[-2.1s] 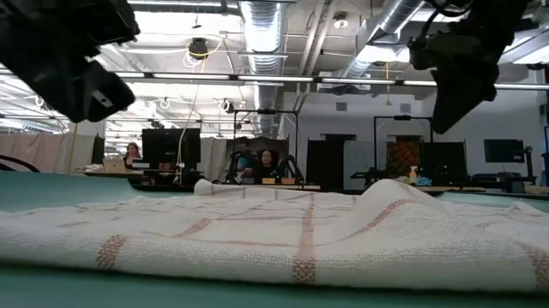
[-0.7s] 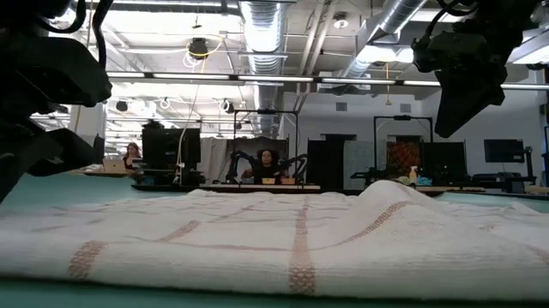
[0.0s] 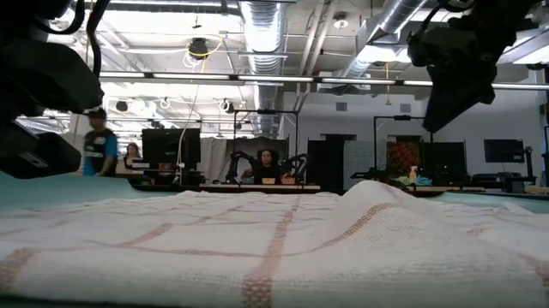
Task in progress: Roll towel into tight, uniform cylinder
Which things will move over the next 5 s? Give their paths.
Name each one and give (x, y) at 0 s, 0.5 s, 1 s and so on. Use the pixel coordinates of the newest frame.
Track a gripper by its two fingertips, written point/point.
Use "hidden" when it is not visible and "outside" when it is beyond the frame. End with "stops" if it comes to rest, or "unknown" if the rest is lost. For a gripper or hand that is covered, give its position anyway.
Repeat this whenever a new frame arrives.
white towel with pink checks: (287, 228) (287, 228) (286, 223) (284, 217) (286, 215) stops
robot's right gripper: (422, 127)/(427, 131) (362, 133)/(368, 137) (321, 164)/(327, 167) (328, 195)/(335, 197) (333, 187)/(340, 191) (376, 109)/(380, 116) (532, 92)/(542, 102) outside outside outside outside

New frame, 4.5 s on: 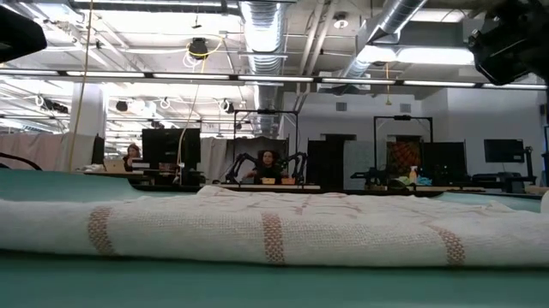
white towel with pink checks: (290, 216) (290, 216) (290, 216) (290, 216) (290, 216) (288, 216) (287, 216) (287, 216) (287, 216) (288, 213) (282, 203)
robot's left gripper: outside outside outside outside outside outside (17, 96)/(17, 96) outside outside (7, 96)/(7, 96) outside
robot's right gripper: outside outside (545, 179)/outside outside (543, 202)/(547, 204) (539, 113)/(540, 115) (536, 167)/outside (531, 205)/outside outside outside outside

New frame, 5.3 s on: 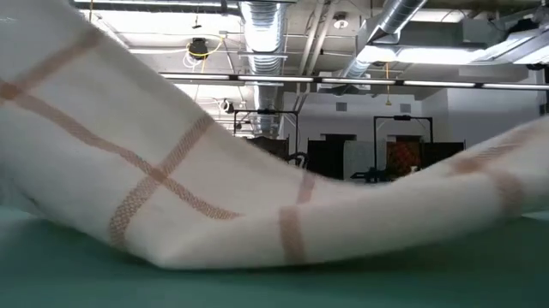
white towel with pink checks: (270, 195) (276, 206) (282, 218) (287, 229) (289, 230) (291, 231) (292, 231) (292, 231) (295, 224) (302, 218) (309, 214)
robot's left gripper: outside outside outside outside outside (97, 42)/(74, 20) (197, 139)/(197, 139) (194, 193)/(194, 193) (208, 204)/(208, 204) (225, 182)/(225, 182) (212, 169)/(212, 169)
robot's right gripper: outside outside outside outside outside outside outside outside outside (486, 88)/(477, 91) (330, 169)/(334, 167)

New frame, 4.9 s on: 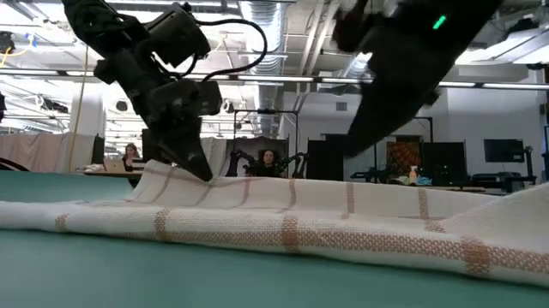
white towel with pink checks: (309, 214) (309, 214) (309, 214) (308, 214) (305, 216) (296, 222) (249, 224) (249, 224) (249, 224) (257, 221) (272, 213)
robot's left gripper: (217, 171)/(217, 171) (211, 142)/(211, 142) (173, 156)/(173, 156) (141, 191)/(141, 191) (78, 237)/(78, 237) (91, 233)/(91, 233) (79, 168)/(79, 168) (162, 109)/(162, 109) (120, 190)/(120, 190) (89, 216)/(89, 216) (104, 189)/(104, 189)
robot's right gripper: (339, 159)/(343, 157) (301, 164)/(304, 163) (315, 165)/(319, 165) (348, 189)/(352, 189) (411, 204)/(416, 201) (453, 207)/(456, 202) (404, 171)/(409, 171) (358, 147)/(363, 148) (353, 196)/(358, 196) (422, 197)/(426, 195) (395, 172)/(399, 171)

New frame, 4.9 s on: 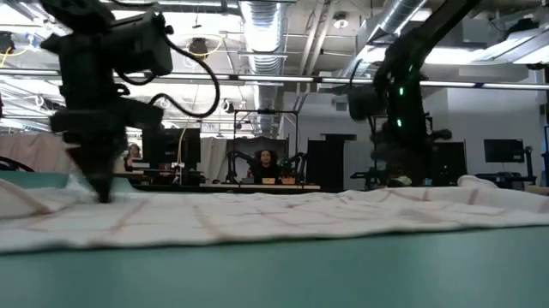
white towel with pink checks: (271, 213) (275, 211) (279, 210) (280, 210) (281, 210) stops
robot's left gripper: (110, 198)/(110, 198) (149, 170)/(149, 170) (71, 211)/(71, 211) (59, 203)/(59, 203) (105, 127)/(105, 127) (63, 186)/(63, 186) outside outside outside outside outside
robot's right gripper: (417, 184)/(421, 182) (382, 186)/(384, 185) (422, 195)/(424, 194) (426, 178)/(427, 177) (417, 191)/(419, 190) (441, 207)/(442, 207) (457, 207)/(458, 206) (484, 149)/(483, 150) outside outside outside

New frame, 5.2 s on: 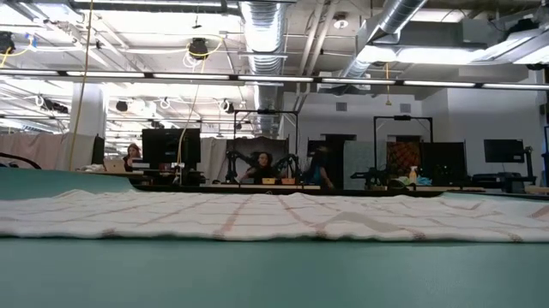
white towel with pink checks: (286, 211) (286, 211) (286, 212) (286, 212) (284, 214) (280, 216) (277, 214) (277, 194) (280, 168) (281, 176) (281, 183)
robot's left gripper: outside outside outside outside outside outside outside outside (113, 34)/(113, 34) (130, 65)/(130, 65) (145, 96)/(145, 96)
robot's right gripper: outside outside outside outside outside outside outside outside (460, 58)/(460, 58) (459, 102)/(459, 102) (454, 112)/(454, 112)

